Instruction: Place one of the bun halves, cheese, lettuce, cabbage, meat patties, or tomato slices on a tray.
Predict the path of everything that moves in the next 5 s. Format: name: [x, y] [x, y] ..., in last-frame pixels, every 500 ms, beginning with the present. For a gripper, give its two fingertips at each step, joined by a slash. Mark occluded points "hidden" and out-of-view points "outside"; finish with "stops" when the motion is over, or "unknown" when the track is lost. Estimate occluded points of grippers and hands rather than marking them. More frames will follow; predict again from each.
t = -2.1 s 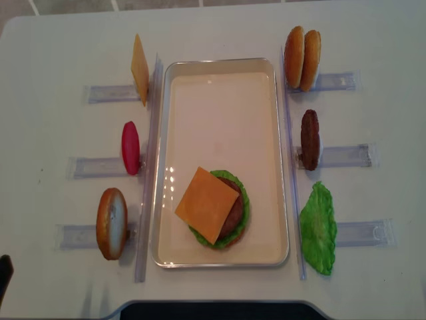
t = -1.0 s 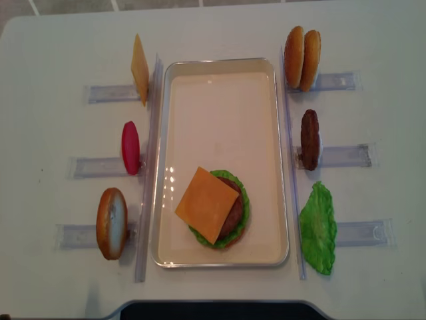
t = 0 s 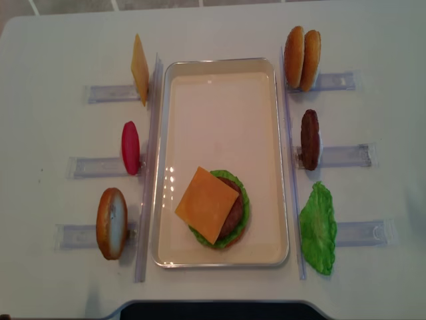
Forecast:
right gripper: outside outside outside outside outside outside [294, 5]/[322, 3] [291, 22]/[318, 17] [287, 36]/[315, 31] [285, 40]/[312, 35] [285, 44]/[309, 39]

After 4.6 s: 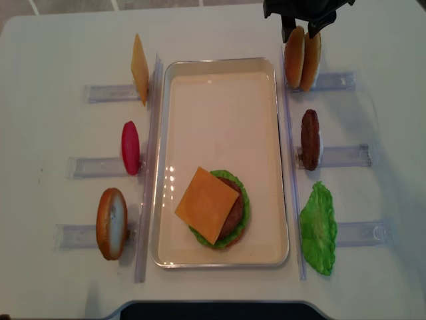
sesame top bun: [294, 57] [294, 57] [294, 57] [291, 47] [286, 30] [275, 2] [281, 27] [263, 54] [237, 101] [209, 158] [199, 174]
right gripper: [284, 41]/[311, 37] [286, 44]/[308, 40] [288, 47]/[305, 44] [286, 39]/[302, 36] [283, 23]/[298, 21] outside [276, 9]/[296, 9] [262, 35]/[281, 38] [239, 83]/[257, 87] [210, 142]/[228, 146] [199, 159]/[216, 162]

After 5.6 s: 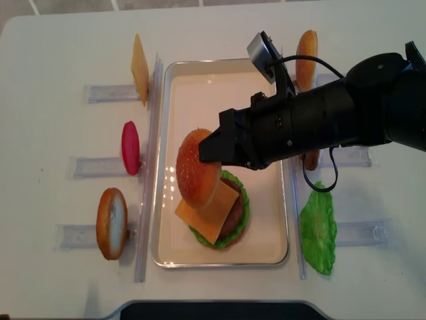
sesame top bun: [198, 168] [204, 182] [207, 184] [210, 194] [211, 196] [211, 198] [211, 199] [212, 199] [215, 200] stops
right gripper: [200, 151]/[216, 155] [207, 166]/[222, 170] [210, 167]/[224, 172] [213, 178]/[226, 183] [213, 182]/[226, 186] [213, 183]/[226, 188] [213, 184]/[226, 188] [213, 183]/[228, 189] [214, 182]/[233, 190] [226, 165]/[245, 173] [241, 143]/[261, 148]

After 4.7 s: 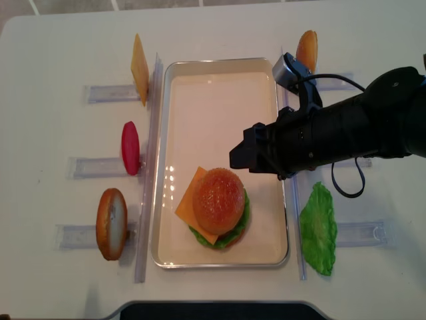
right gripper: [230, 159]/[250, 166] [246, 134]/[268, 138] [276, 81]/[288, 103] [294, 67]/[311, 85] outside outside outside outside outside outside outside

